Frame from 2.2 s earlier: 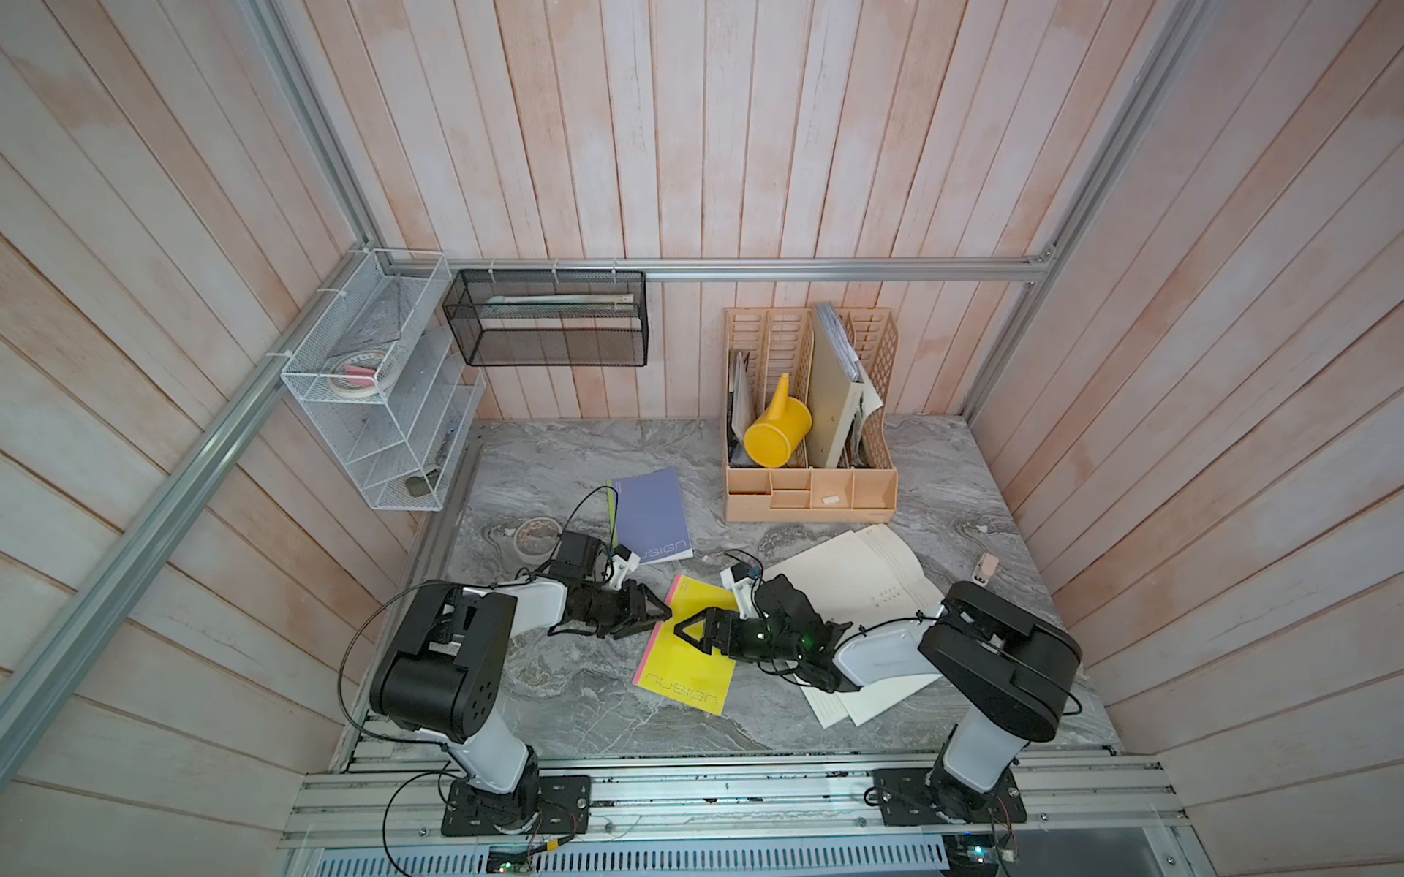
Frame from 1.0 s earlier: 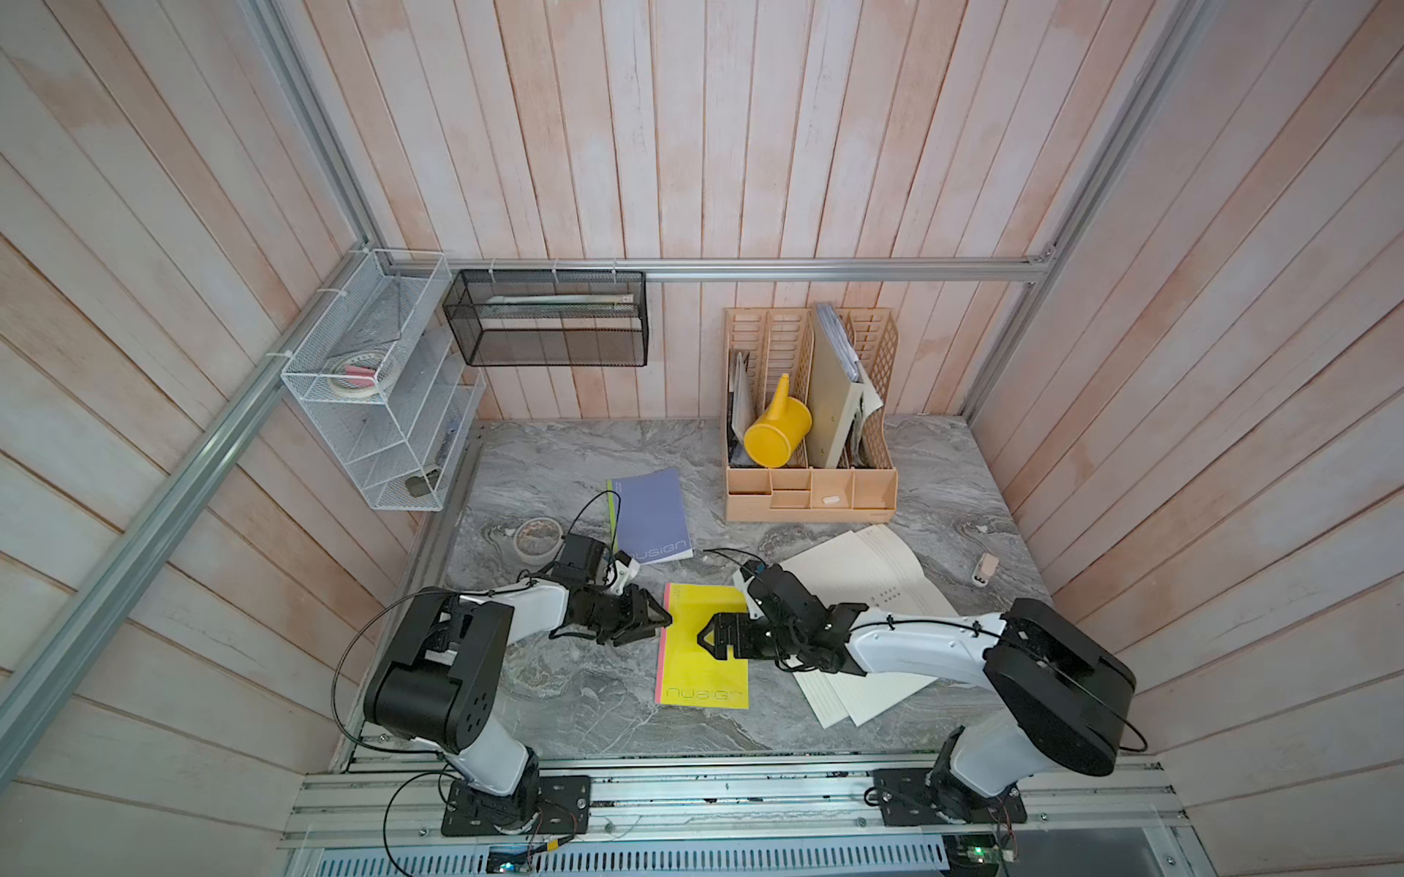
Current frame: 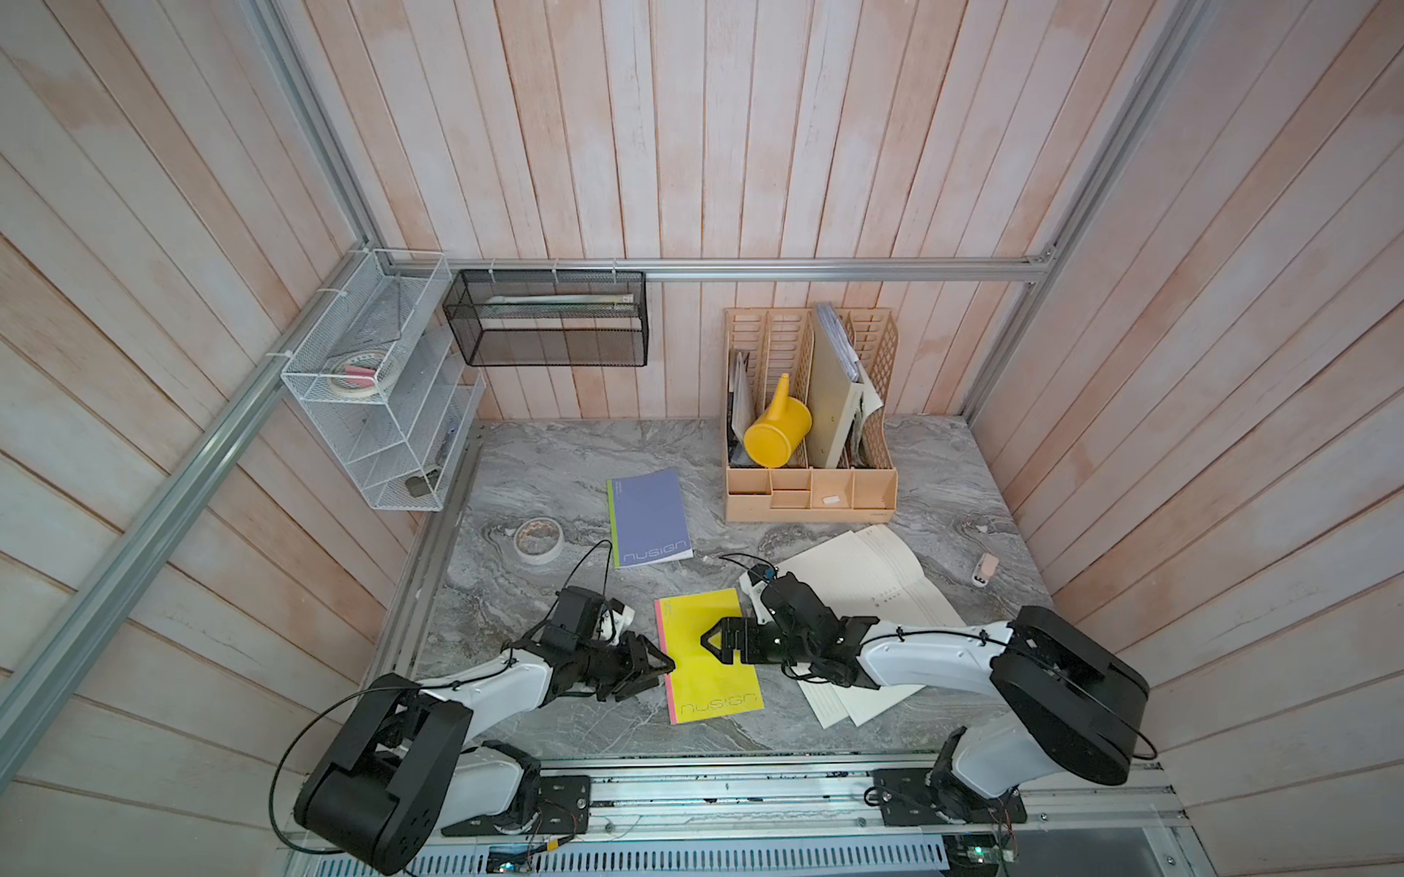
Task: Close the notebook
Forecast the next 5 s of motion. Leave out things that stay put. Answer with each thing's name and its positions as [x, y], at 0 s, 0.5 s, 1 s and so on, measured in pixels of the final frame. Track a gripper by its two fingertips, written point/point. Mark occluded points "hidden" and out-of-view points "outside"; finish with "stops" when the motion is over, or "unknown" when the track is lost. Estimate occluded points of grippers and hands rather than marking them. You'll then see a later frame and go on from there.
robot's left gripper: [657, 685]/[673, 671] [670, 702]/[685, 688] [681, 696]/[695, 681] [678, 676]/[688, 666] [680, 647]/[681, 646] [672, 643]/[674, 642] [671, 644]/[681, 640] [669, 643]/[683, 639] [664, 643]/[675, 639] [664, 644]/[665, 643] [659, 642]/[661, 642]
robot's right gripper: [703, 643]/[743, 644] [700, 641]/[737, 642] [696, 637]/[730, 639] [694, 635]/[726, 638] [691, 636]/[722, 639] [684, 638]/[715, 640] [683, 639]/[714, 641] [683, 640]/[713, 641] [683, 640]/[713, 641] [680, 640]/[710, 641] [691, 643]/[728, 643]

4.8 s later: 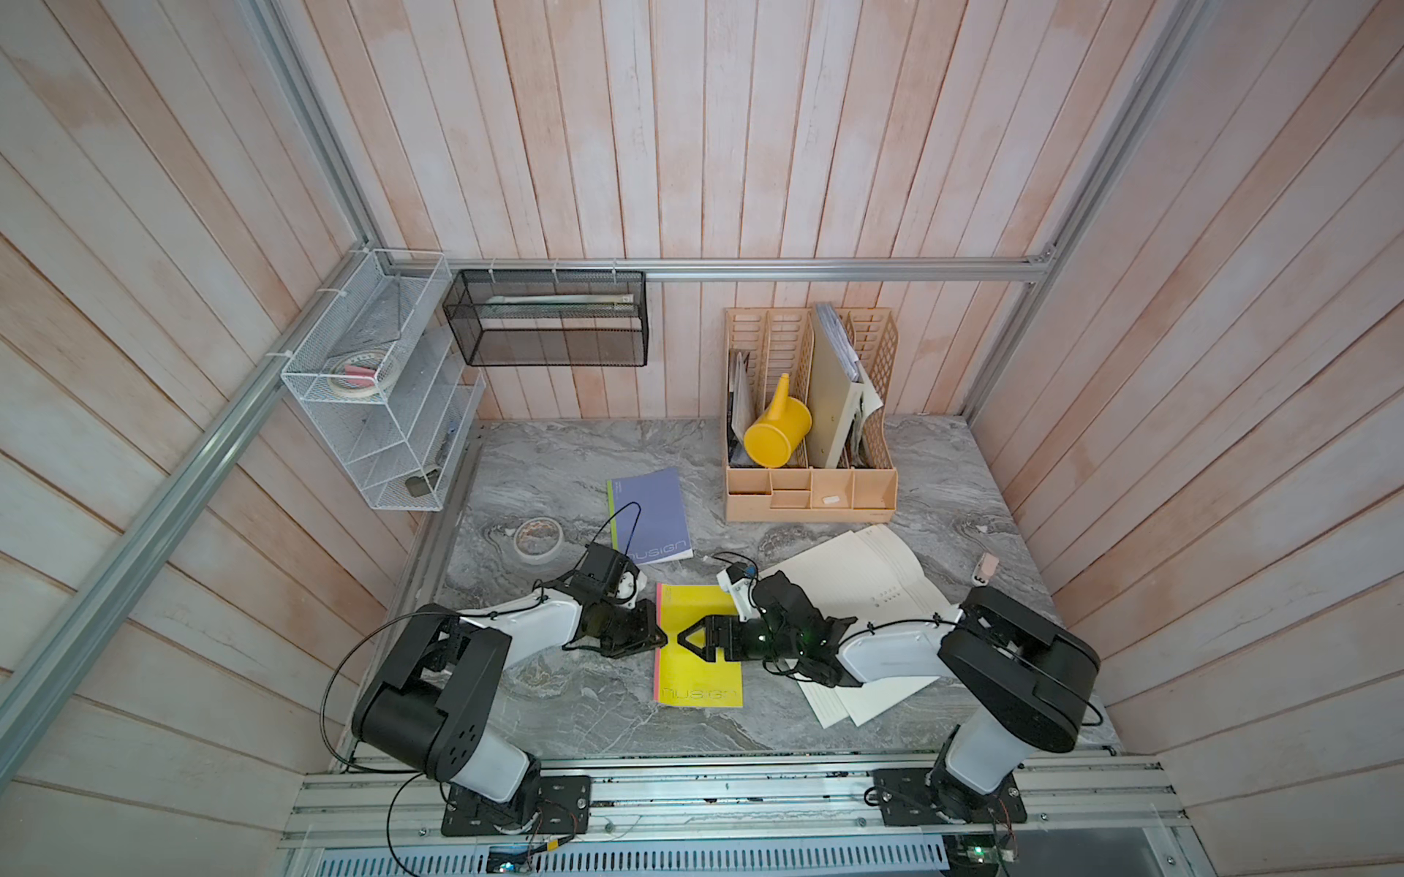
yellow notebook with pink spine: [698, 645] [676, 636] [660, 630] [659, 543] [663, 484] [664, 488] [661, 497] [656, 507] stops
robot's left gripper: [662, 644]/[663, 643] [637, 641]/[638, 640] [615, 640]/[617, 640] [646, 523]/[648, 523] [637, 470]/[638, 470] [642, 458]/[644, 457] [633, 491]/[634, 491] [626, 501]/[628, 501] [620, 510]/[622, 509] stops
robot's right gripper: [680, 641]/[714, 641] [729, 633]/[768, 635] [754, 617]/[793, 621] [760, 622]/[799, 626] [769, 618]/[807, 626] stops

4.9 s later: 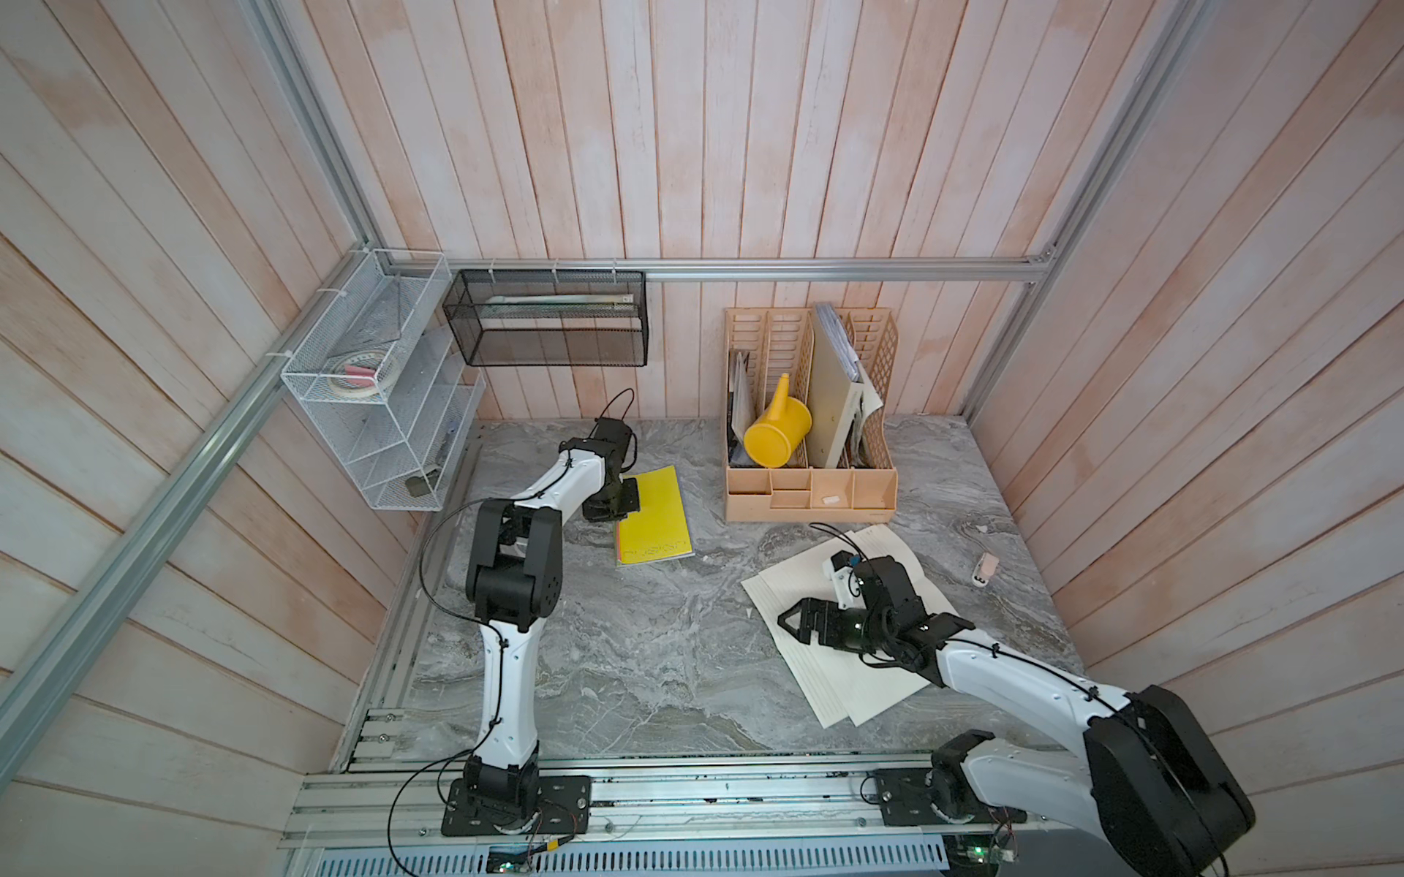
robot's left gripper: [618, 517]/[620, 517] [618, 518]/[620, 518] [615, 518]/[624, 517] [600, 525]/[622, 522] [648, 521]/[674, 514] [735, 607]/[755, 597] [764, 595]/[781, 582] [769, 597]/[784, 584] [771, 601]/[786, 588] [774, 601]/[787, 588] [783, 594]/[787, 590]
robot's right gripper: [780, 620]/[817, 628] [780, 624]/[817, 633] [780, 623]/[817, 633] [780, 624]/[816, 633] [786, 616]/[823, 626] [829, 606]/[869, 627] [839, 628]/[878, 655] stops

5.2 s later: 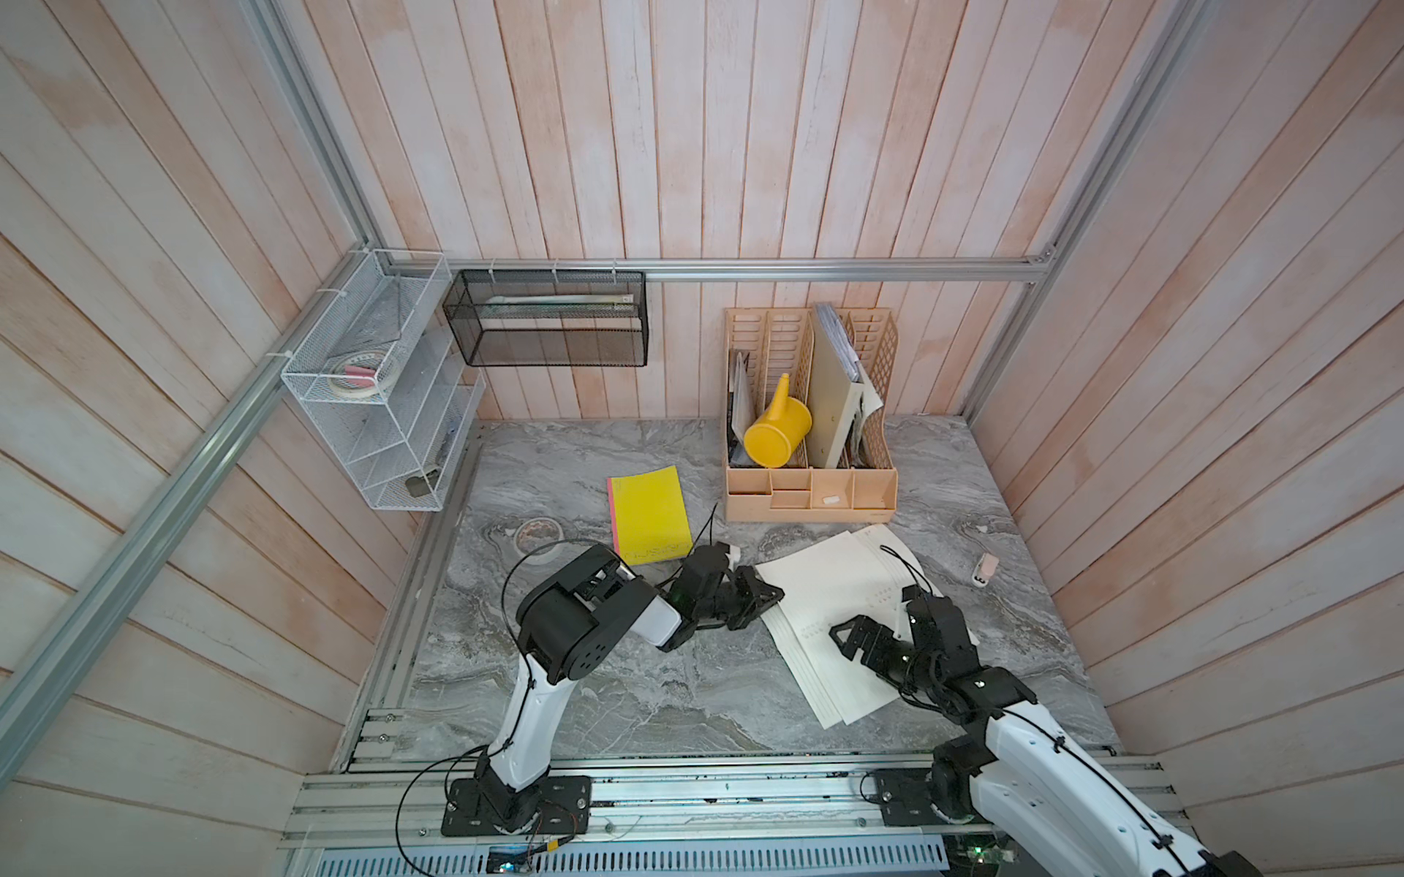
yellow notebook with cream pages: [847, 623] [818, 623] [755, 626] [691, 629] [666, 635] [648, 633] [650, 630] [662, 627] [673, 629] [682, 636] [682, 636]
robot's left gripper: [782, 595]/[783, 595] [756, 585]/[756, 585] [678, 597]/[678, 597] [627, 628]/[627, 628] [600, 647]/[600, 647] [591, 648]/[591, 648] [592, 643]/[596, 639] [608, 645]/[618, 636] [626, 639]/[650, 625] [627, 622]/[666, 602] [649, 610]/[665, 598]
robot's right gripper: [832, 631]/[870, 657] [832, 628]/[870, 653] [795, 624]/[835, 640] [739, 615]/[777, 626] [707, 622]/[745, 629] [698, 630]/[735, 637] [682, 630]/[718, 636] stops

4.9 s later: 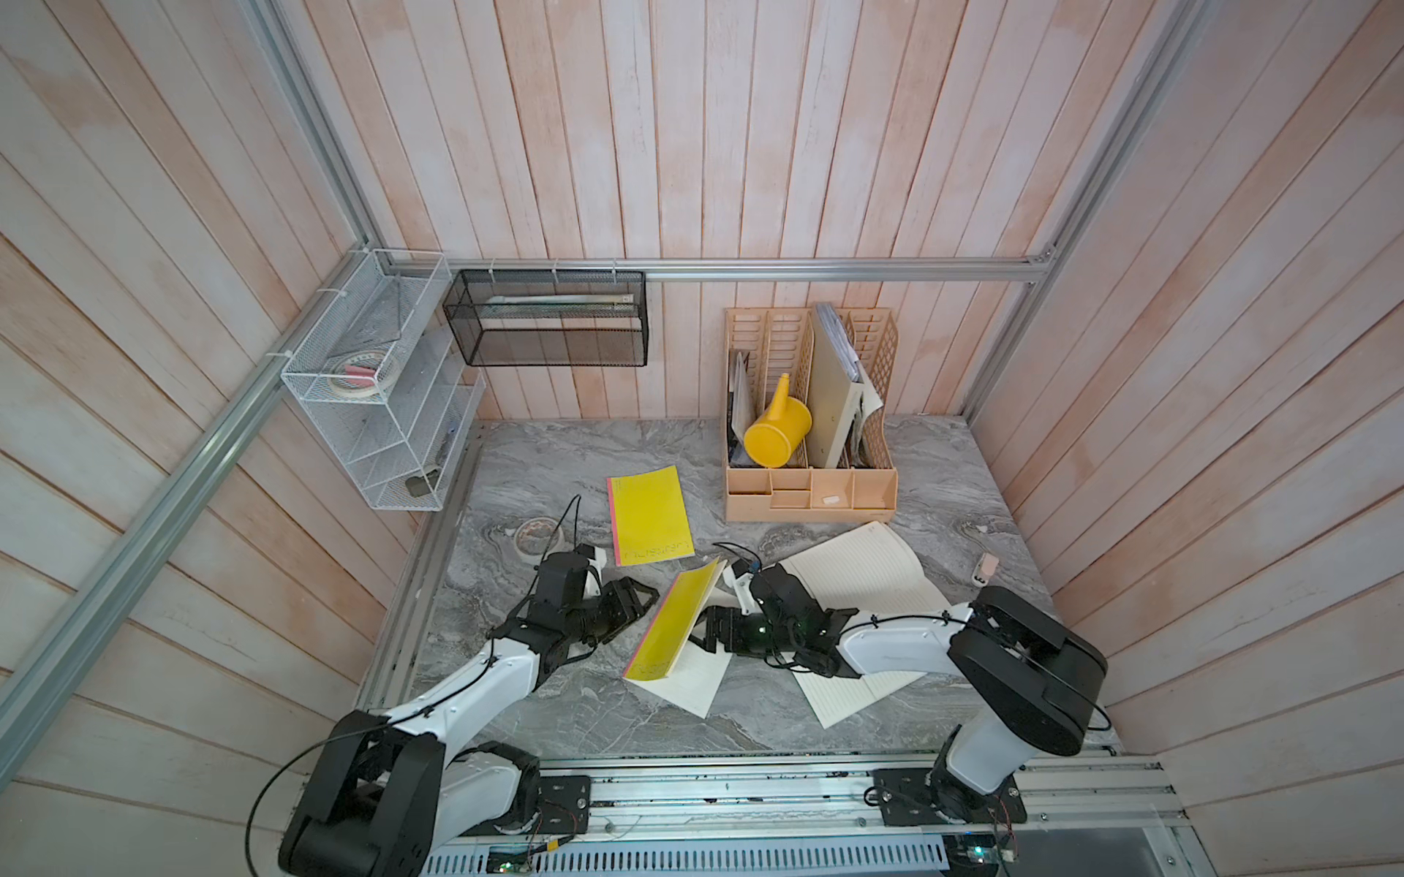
robot's left gripper: [637, 610]/[658, 595] [668, 596]/[676, 590] [675, 596]/[682, 590] [688, 620]/[695, 614] [689, 620]/[698, 615] [676, 608]/[686, 602] [664, 608]/[674, 602] [658, 610]/[670, 602] [635, 619]/[656, 608] [629, 655]/[649, 641] [639, 657]/[656, 645]
robot's right gripper: [682, 633]/[717, 638] [684, 636]/[722, 640] [687, 630]/[725, 634] [690, 617]/[729, 619] [684, 603]/[721, 605] [690, 652]/[727, 657] [679, 638]/[715, 642] [674, 642]/[712, 644] stops

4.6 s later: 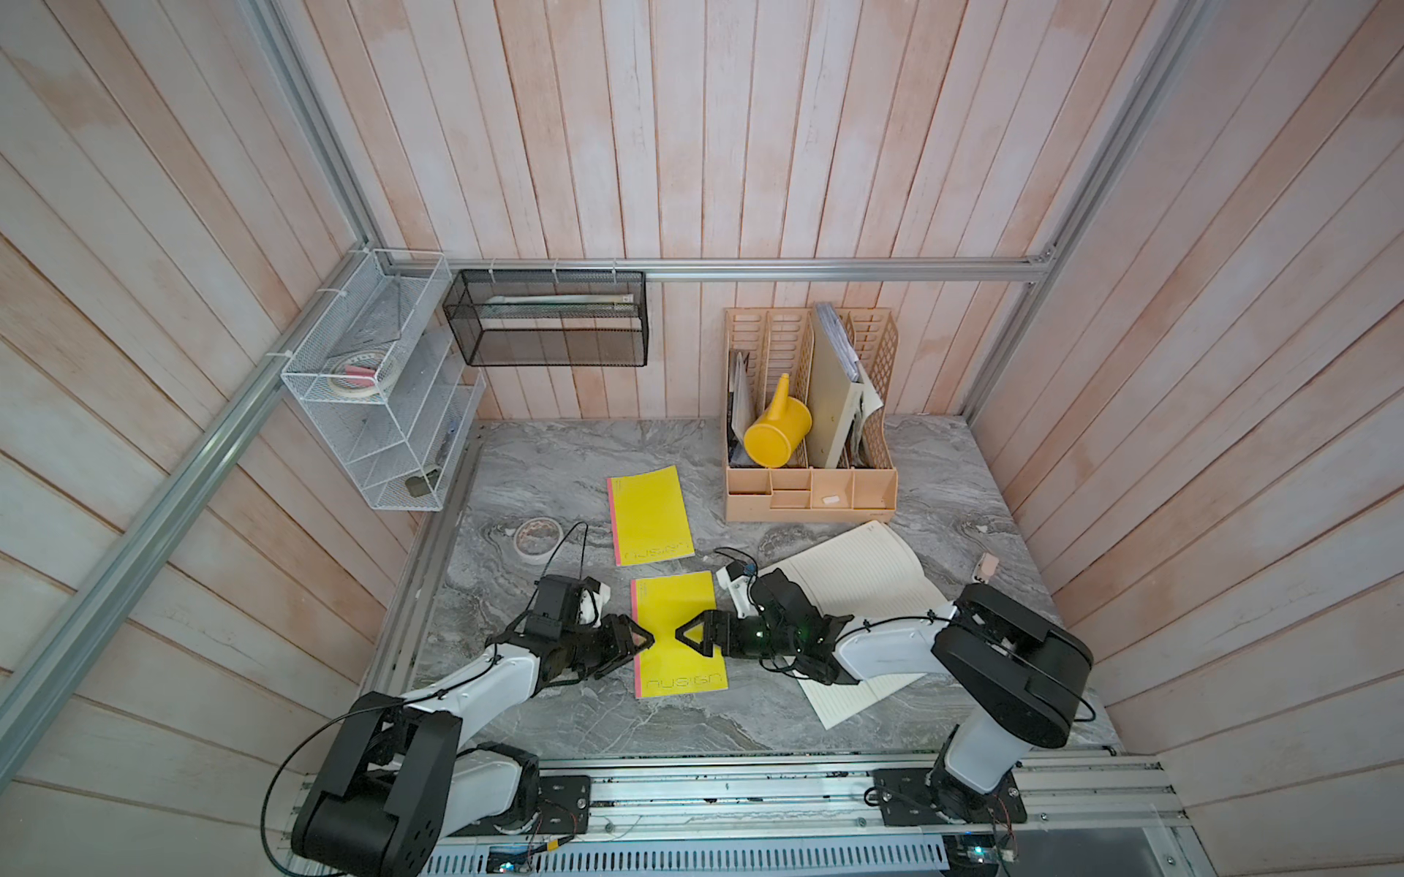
yellow notebook with cream pages: [678, 634] [679, 633] [681, 632] [682, 631] [681, 631] [681, 631] [687, 633] [698, 637] stops

